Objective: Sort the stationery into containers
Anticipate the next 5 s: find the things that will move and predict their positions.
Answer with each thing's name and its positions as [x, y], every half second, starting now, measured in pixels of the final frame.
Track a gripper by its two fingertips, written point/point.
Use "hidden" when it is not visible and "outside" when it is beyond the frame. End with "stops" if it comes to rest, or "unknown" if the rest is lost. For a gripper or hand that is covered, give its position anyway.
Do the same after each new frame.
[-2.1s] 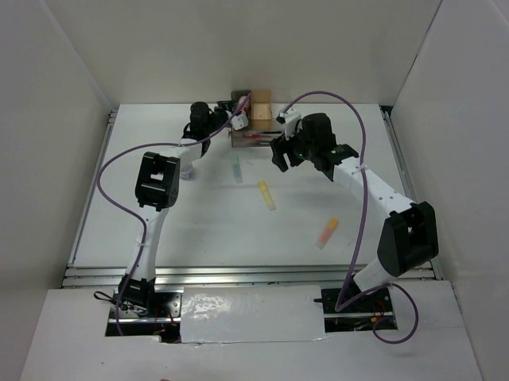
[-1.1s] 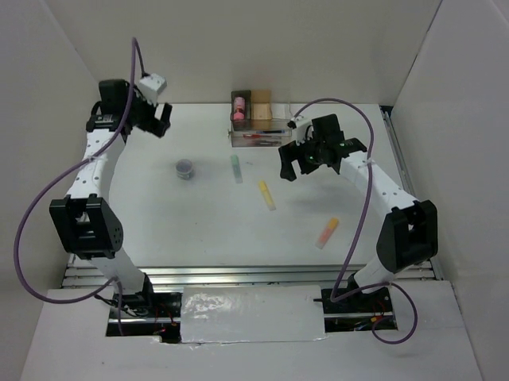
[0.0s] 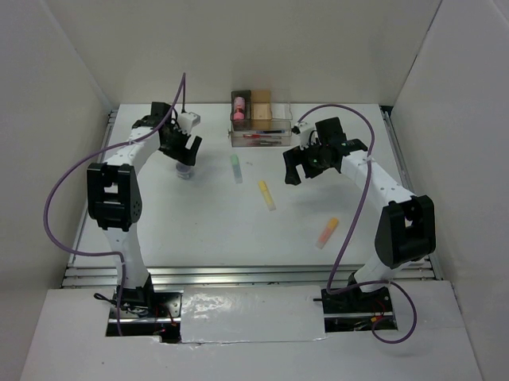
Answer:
small round clear jar: [185, 169] [185, 169] hidden [185, 169] [188, 160] hidden hidden [257, 105] [261, 106] [262, 109] hidden
robot's left gripper: [175, 154]/[194, 164] [174, 167]/[192, 176] [173, 169]/[191, 177] [174, 165]/[192, 174] [177, 162]/[191, 169] [203, 119]/[217, 129] [238, 90]/[252, 98] [247, 102]/[260, 109] [251, 101]/[264, 109] [253, 107]/[266, 115] [251, 108]/[264, 116]

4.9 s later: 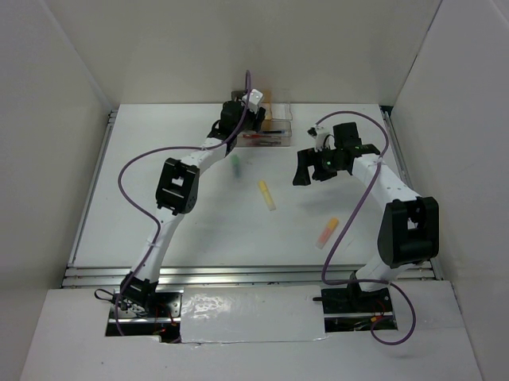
yellow highlighter: [267, 195] [267, 195] [267, 195] [267, 195] [267, 195] [267, 196] [265, 197] [264, 193] [263, 190] [255, 170] [246, 174]
robot's left gripper: [251, 108]/[264, 116] [250, 106]/[267, 116] [242, 82]/[261, 92] [149, 132]/[175, 133] [153, 162]/[178, 164] [168, 169]/[189, 173] [179, 174]/[196, 181] [212, 192]/[217, 216] [211, 189]/[219, 211] [223, 163]/[230, 179] [231, 160]/[234, 176]
robot's right gripper: [294, 183]/[312, 177] [294, 183]/[312, 177] [294, 184]/[311, 178] [262, 202]/[274, 193] [259, 203]/[268, 197] [266, 202]/[274, 196] [270, 207]/[273, 204] [261, 214]/[262, 210] [265, 219]/[266, 215] [253, 177]/[254, 173] [245, 181]/[245, 177]

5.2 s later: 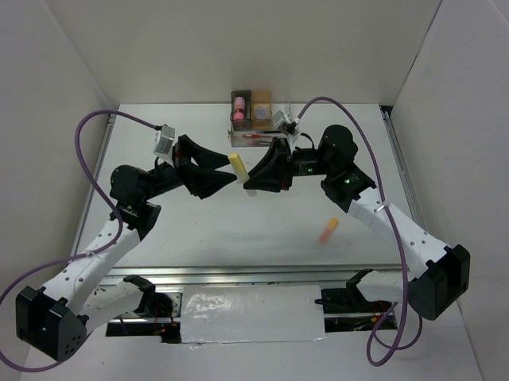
yellow highlighter: [243, 175] [238, 175] [236, 172] [235, 187] [233, 201] [233, 205] [233, 207] [232, 208] [242, 196] [265, 170] [278, 130]
robot's left gripper: [233, 158]/[236, 174] [236, 161]/[238, 172] [237, 164]/[238, 169] [235, 169]/[237, 175] [237, 200]/[237, 206] [238, 204]/[238, 210] [239, 204]/[239, 210] [239, 204]/[240, 210] [239, 203]/[239, 209] [205, 167]/[217, 189] [185, 155]/[200, 168]
robot's right gripper: [243, 183]/[242, 179] [237, 184]/[236, 180] [235, 186]/[234, 173] [265, 163]/[268, 150] [257, 187]/[257, 173] [247, 201]/[246, 189] [243, 203]/[243, 193] [242, 202]/[242, 195] [242, 203]/[242, 197] [262, 182]/[263, 177] [290, 105]/[295, 103]

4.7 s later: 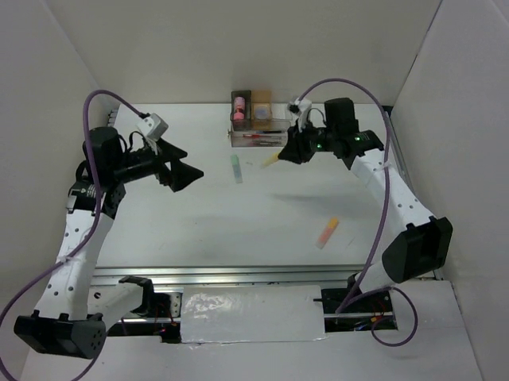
yellow highlighter: [274, 158] [281, 108] [283, 89] [281, 103] [280, 113] stops
green highlighter: [236, 169] [236, 169] [236, 169] [236, 169] [236, 169] [236, 169] [237, 169] [242, 168] [242, 191] [241, 200] [242, 199]
robot's left gripper: [188, 154]/[204, 171] [185, 154]/[200, 165] [184, 150]/[199, 159] [186, 152]/[205, 158] [211, 146]/[228, 147] [230, 166]/[245, 166] [232, 173]/[235, 173] [238, 173]/[241, 176] [235, 202]/[236, 207] stops
robot's right gripper: [278, 156]/[281, 153] [290, 90]/[295, 88] [280, 92]/[285, 91] [281, 94]/[290, 94] [282, 109]/[298, 108] [308, 113]/[324, 113] [304, 123]/[316, 123] [293, 144]/[303, 138] [290, 191]/[293, 175] [267, 189]/[269, 185] [255, 190]/[257, 186]

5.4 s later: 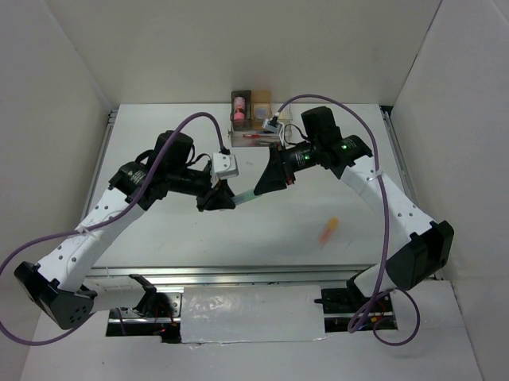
green highlighter: [243, 198] [247, 187] [268, 129] [285, 87] hidden [286, 113] stops
orange highlighter: [328, 233] [328, 233] [328, 233] [328, 233] [328, 233] [328, 233] [328, 233] hidden hidden hidden [268, 211]
robot's left gripper: [235, 199]/[236, 205] [229, 181]/[237, 207] [183, 149]/[206, 163] [189, 157]/[211, 167] [192, 159]/[213, 167] [211, 162]/[230, 173] [278, 217]/[293, 234] [316, 234]/[332, 246] [312, 234]/[328, 245] [312, 233]/[319, 238] [259, 218]/[264, 222]
robot's right gripper: [253, 192]/[254, 189] [254, 190]/[255, 188] [284, 119]/[288, 118] [286, 94]/[291, 94] [282, 98]/[286, 98] [272, 107]/[289, 106] [368, 93]/[391, 96] [357, 152]/[376, 154] [354, 152]/[372, 154] [351, 156]/[369, 156] [332, 170]/[345, 170]

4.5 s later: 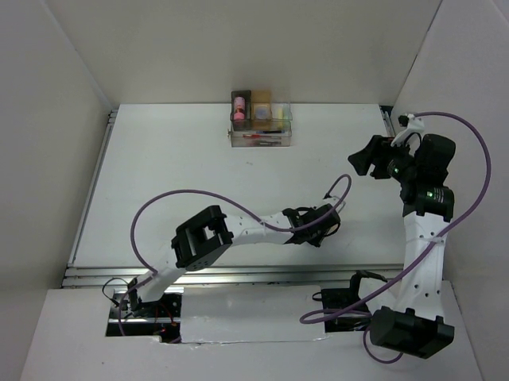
orange highlighter: hidden [268, 211] [257, 207] [256, 212] [258, 212] [259, 209] [261, 206] [269, 194] [279, 176] [290, 125] [289, 88]
robot's left gripper: [311, 233]/[317, 237] [257, 217]/[263, 221] [242, 210]/[246, 217] [240, 215]/[243, 222] [241, 214]/[244, 221] [243, 209]/[246, 216] [245, 209]/[248, 216] [244, 207]/[248, 214] [221, 186]/[240, 205] [189, 174]/[212, 185] [182, 177]/[205, 184]
robot's right gripper: [350, 156]/[369, 157] [329, 172]/[341, 172] [286, 199]/[286, 198] [275, 200]/[277, 202] [270, 200]/[272, 203] [267, 203]/[270, 206] [267, 202]/[269, 204] [266, 199]/[268, 200] [276, 189]/[278, 189] [304, 104]/[309, 103] [289, 92]/[293, 92]

